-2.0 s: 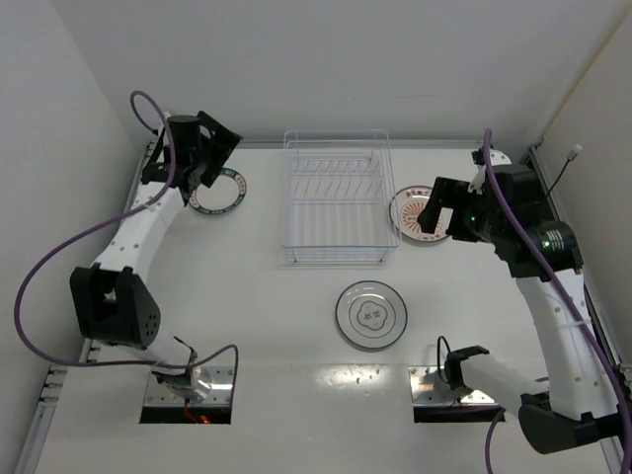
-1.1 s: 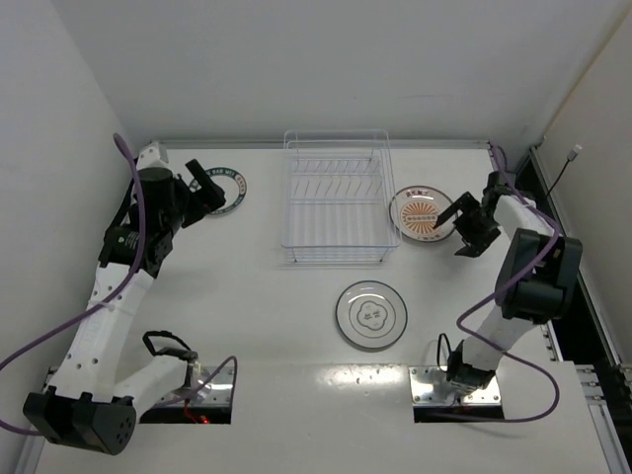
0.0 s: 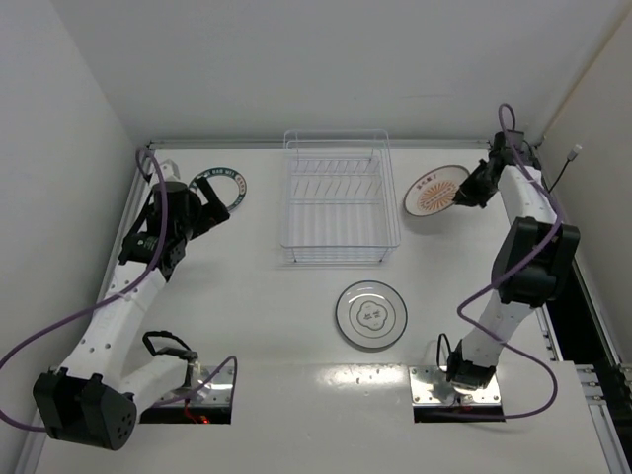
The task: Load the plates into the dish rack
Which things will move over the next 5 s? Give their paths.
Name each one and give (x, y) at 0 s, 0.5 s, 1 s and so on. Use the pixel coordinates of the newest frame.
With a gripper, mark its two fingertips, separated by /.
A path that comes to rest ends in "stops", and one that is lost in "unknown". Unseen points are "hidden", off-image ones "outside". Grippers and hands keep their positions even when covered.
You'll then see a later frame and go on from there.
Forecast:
plate with orange sunburst: (437, 191) (450, 146) (407, 148) (393, 147) (375, 166) stops
white plate with thin dark outlines: (371, 315) (371, 315) (371, 315) (371, 315) (371, 315) (371, 315) (371, 315) (371, 315) (371, 315) (375, 309) (408, 222)
robot's left gripper: (193, 223)/(225, 206) (197, 222)/(229, 207) (196, 210)/(228, 194) (194, 208)/(227, 194) (193, 205)/(227, 191) (203, 213)/(237, 202) (208, 229)/(242, 219) (207, 217)/(241, 204) (204, 218)/(237, 201) (193, 222)/(227, 203) (188, 210)/(223, 191)
robot's right gripper: (454, 200)/(454, 200) (469, 157)/(469, 157) (428, 153)/(429, 153) (413, 149)/(413, 149) (382, 159)/(385, 159) (405, 162)/(424, 164) (409, 286)/(426, 300) (393, 323)/(409, 336) (393, 334)/(402, 341) (400, 325)/(400, 325) (448, 262)/(448, 262)

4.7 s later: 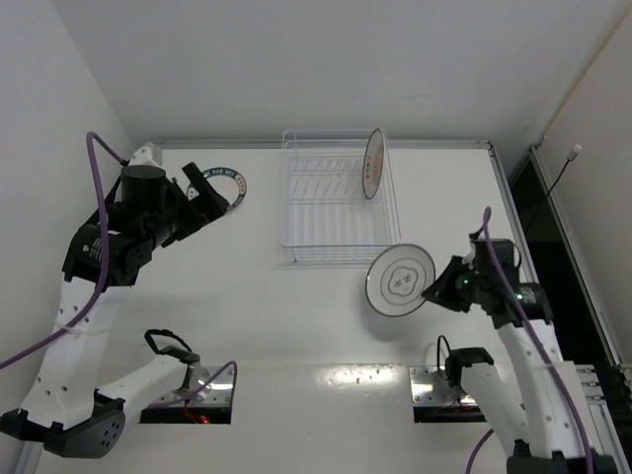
white plate with thin dark outlines: (400, 280) (413, 181) (378, 134) (369, 147) (365, 160) (365, 168) stops
plate with green lettered rim: (217, 191) (217, 191) (217, 191) (217, 191) (217, 191) (217, 191) (217, 191) (216, 191) (213, 188) (220, 146) (280, 86)
robot's left gripper: (193, 221)/(228, 202) (187, 202)/(223, 184) (206, 184)/(244, 173) (209, 182)/(246, 173) (208, 180)/(246, 172) (210, 188)/(247, 179) (219, 186)/(252, 179) (229, 196)/(259, 198) (230, 197)/(231, 197) (246, 143)/(246, 143) (271, 53)/(271, 53)
robot's right gripper: (422, 295)/(422, 295) (465, 198)/(465, 198) (394, 139)/(394, 139) (385, 139)/(385, 139) (371, 166)/(371, 166) (359, 175)/(377, 174) (383, 192)/(407, 191) (393, 212)/(418, 211) (379, 215)/(404, 213) (386, 236)/(409, 232) (410, 263)/(432, 259)

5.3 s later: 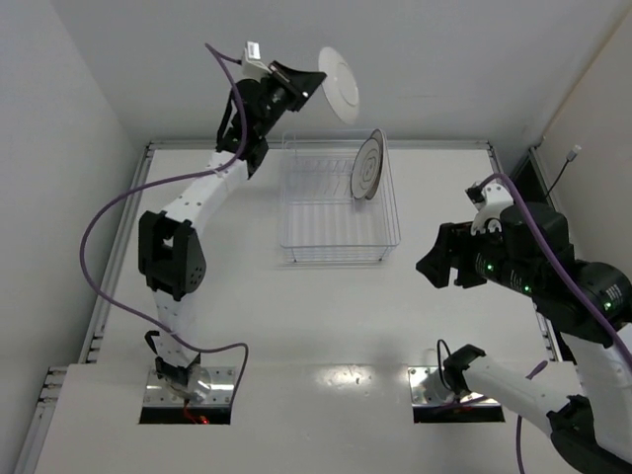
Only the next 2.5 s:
plate with green lettered rim: (339, 86) (343, 128) (339, 153) (341, 165) (354, 167) (354, 167)
robot's left gripper: (323, 71)/(323, 71) (331, 113)/(331, 113) (327, 135)/(327, 135) (334, 145)/(334, 145) (323, 159)/(341, 143) (247, 182)/(278, 168)
robot's right gripper: (419, 265)/(442, 260) (418, 257)/(443, 252) (418, 257)/(444, 252) (420, 262)/(450, 257) (429, 260)/(470, 255) (427, 289)/(463, 283)

